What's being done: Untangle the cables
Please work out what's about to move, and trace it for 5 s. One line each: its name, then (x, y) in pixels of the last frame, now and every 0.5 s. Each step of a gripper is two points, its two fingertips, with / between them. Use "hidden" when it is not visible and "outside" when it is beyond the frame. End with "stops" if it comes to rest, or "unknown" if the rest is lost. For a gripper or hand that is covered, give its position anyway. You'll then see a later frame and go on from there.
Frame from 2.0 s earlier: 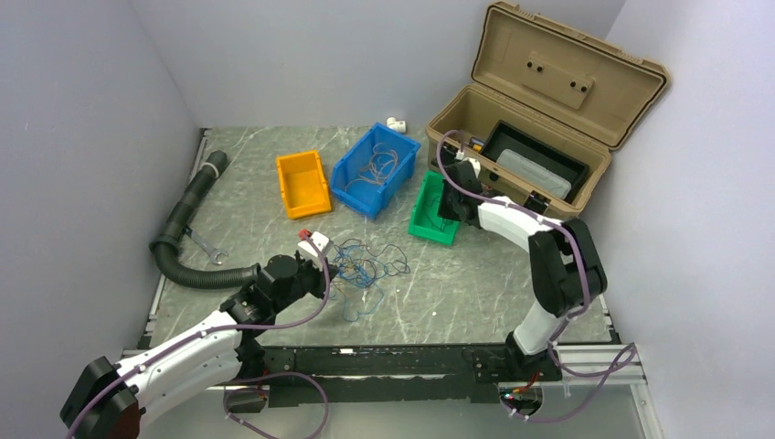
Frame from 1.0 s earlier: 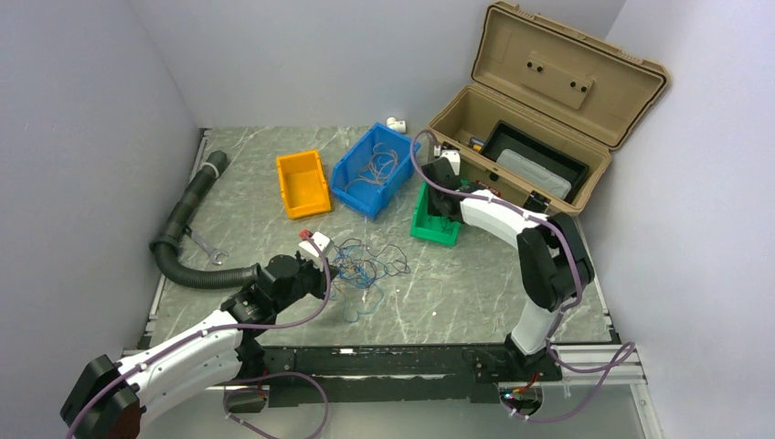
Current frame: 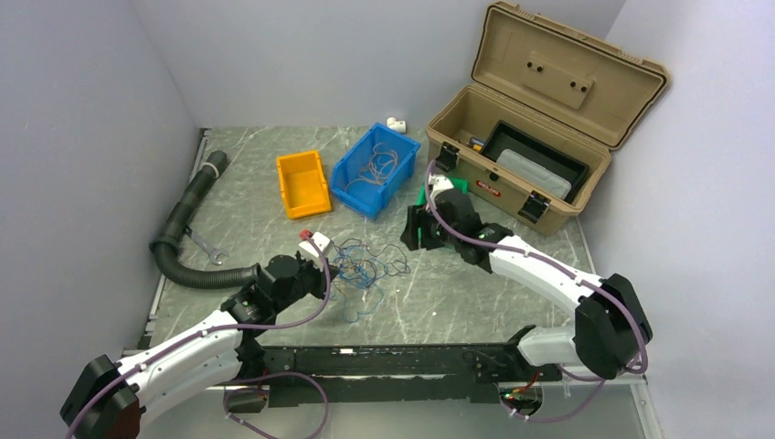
tangled bundle of thin cables: (358, 272) (358, 272) (358, 272) (358, 272) (358, 272) (358, 272) (358, 272) (358, 272) (358, 272) (365, 275) (382, 275)
thin dark cable: (380, 261) (380, 261) (380, 261) (380, 261) (380, 261) (380, 261) (380, 261) (379, 259) (385, 255) (401, 249) (418, 239)
thin blue cable: (360, 286) (360, 286) (360, 286) (360, 286) (360, 286) (360, 286) (360, 286) (360, 286) (360, 286) (367, 287) (384, 284)
robot's right gripper: (402, 237)/(422, 233) (372, 266)/(397, 248) (363, 237)/(395, 238) (377, 242)/(406, 259) (377, 244)/(404, 266) (369, 248)/(394, 272) (377, 243)/(397, 265) (380, 250)/(386, 255) (402, 241)/(402, 242) (460, 228)/(461, 229) (507, 206)/(507, 207)

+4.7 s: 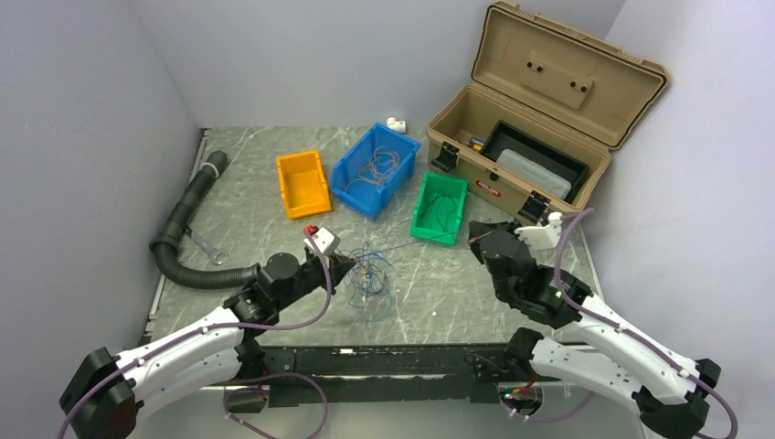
tangled bundle of thin cables: (369, 278) (393, 272) (416, 266) (439, 261) (435, 262) (396, 265) (354, 268) (351, 273) stops
thin dark cable: (409, 246) (426, 232) (444, 218) (461, 204) (540, 150) (565, 146) (553, 169) hidden hidden (449, 205) (441, 215)
thin blue cable: (372, 287) (395, 281) (418, 275) (441, 269) (435, 269) (405, 273) (372, 277) stops
robot's left gripper: (353, 260)/(353, 260) (329, 260)/(350, 274) (364, 238)/(390, 262) (427, 192)/(453, 218) (435, 237)/(451, 251) (366, 260)/(366, 260) (326, 256)/(326, 256) (327, 259)/(327, 259) stops
robot's right gripper: (476, 221)/(476, 222) (512, 187)/(512, 187) (481, 145)/(481, 145) (480, 141)/(481, 141) (577, 80)/(577, 81) (629, 112)/(629, 112) (540, 139)/(541, 139) (484, 147)/(485, 147) (469, 157)/(470, 158) (462, 167)/(463, 167) (454, 177)/(455, 177)

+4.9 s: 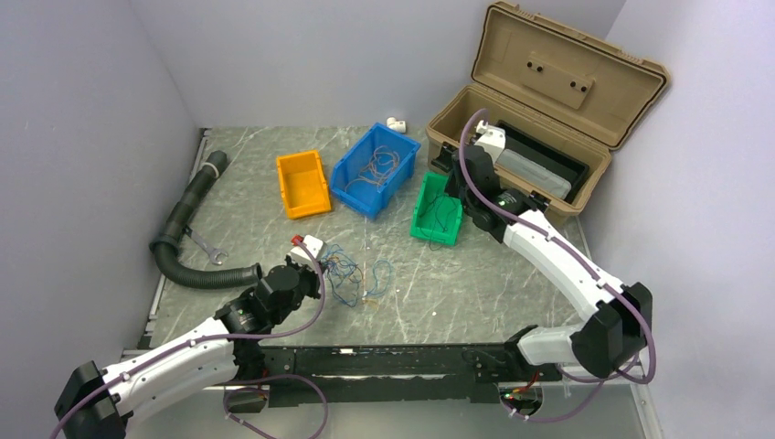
robot's right gripper: (456, 176)/(456, 176) (460, 153)/(460, 154) (462, 142)/(462, 142) (450, 191)/(451, 191) (436, 201)/(436, 201) (445, 210)/(446, 210) (440, 210)/(449, 212) (428, 199)/(456, 202) (394, 234)/(422, 230) (371, 268)/(396, 261) (373, 279)/(392, 275)

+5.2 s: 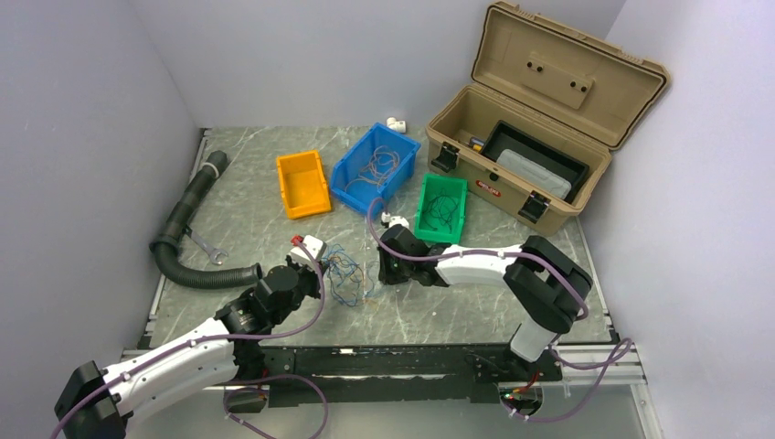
tangled bundle of thin cables: (349, 275) (346, 275) (342, 272) (341, 268) (350, 261) (359, 258) (366, 270) (379, 279) stops
thin blue cable: (367, 276) (369, 260) (378, 238) (392, 217) (430, 205) (444, 205) (402, 243) (388, 249) (394, 234) (417, 206) (460, 163)
robot's left gripper: (326, 263)/(326, 263) (315, 257)/(343, 272) (340, 219)/(369, 240) (364, 227)/(383, 237) (360, 228)/(366, 230) (359, 222)/(359, 222) (365, 224)/(369, 226) (374, 227)/(375, 228) (375, 225)/(394, 250) (394, 233)/(407, 257) (404, 251)/(412, 266)
robot's right gripper: (380, 277)/(382, 276) (380, 232)/(381, 232) (379, 184)/(379, 183) (386, 162)/(387, 162) (545, 113)/(545, 113) (480, 160)/(481, 160) (406, 235)/(406, 235) (394, 236)/(394, 236) (395, 233)/(396, 233) (429, 158)/(430, 158) (487, 96)/(487, 96)

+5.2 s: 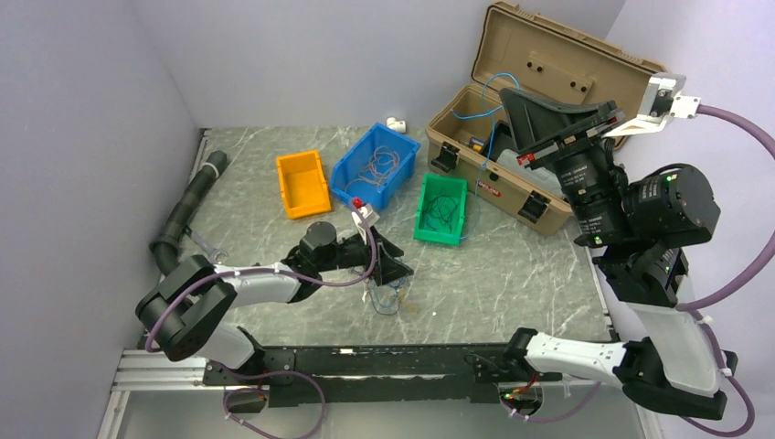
thin blue cable: (482, 139) (460, 135) (452, 133) (448, 134) (434, 158) (420, 190) (411, 220) (413, 230) (408, 241) (402, 250) (401, 250)
robot's left gripper: (404, 254)/(413, 271) (384, 230)/(403, 256) (399, 220)/(420, 253) (427, 233)/(431, 238) (416, 229)/(416, 229) (407, 232)/(407, 232) (408, 237)/(408, 237) (399, 232)/(399, 232) (398, 232)/(398, 232) (402, 229)/(402, 229) (407, 232)/(408, 233)
robot's right gripper: (500, 86)/(500, 86) (482, 91)/(483, 91) (468, 92)/(468, 92) (467, 92)/(468, 92) (464, 130)/(464, 130) (428, 194)/(428, 194) (414, 212)/(415, 212) (429, 218)/(430, 218) (428, 232)/(428, 232) (413, 242)/(414, 242) (414, 240)/(414, 240)

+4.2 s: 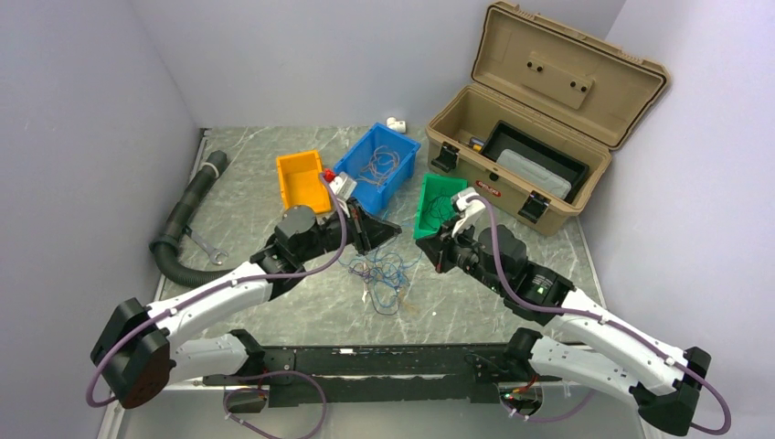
thin blue cable: (403, 250) (402, 250) (400, 251) (398, 251) (377, 244) (344, 229) (291, 211) (294, 193) (297, 183) (298, 188) (300, 197)
robot's left gripper: (400, 228)/(400, 228) (404, 229)/(405, 229) (409, 232)/(410, 234) (409, 231)/(412, 234) (407, 231)/(407, 231) (351, 192)/(351, 192) (295, 180)/(295, 180) (316, 152)/(316, 152) (303, 163)/(303, 163) (302, 163)/(302, 163) (316, 197)/(316, 197)
robot's right gripper: (417, 240)/(418, 240) (413, 241)/(414, 241) (412, 241)/(413, 241) (407, 243)/(407, 243) (400, 248)/(405, 245) (416, 245)/(439, 237) (420, 246)/(445, 239) (420, 244)/(445, 237) (412, 240)/(438, 232) stops

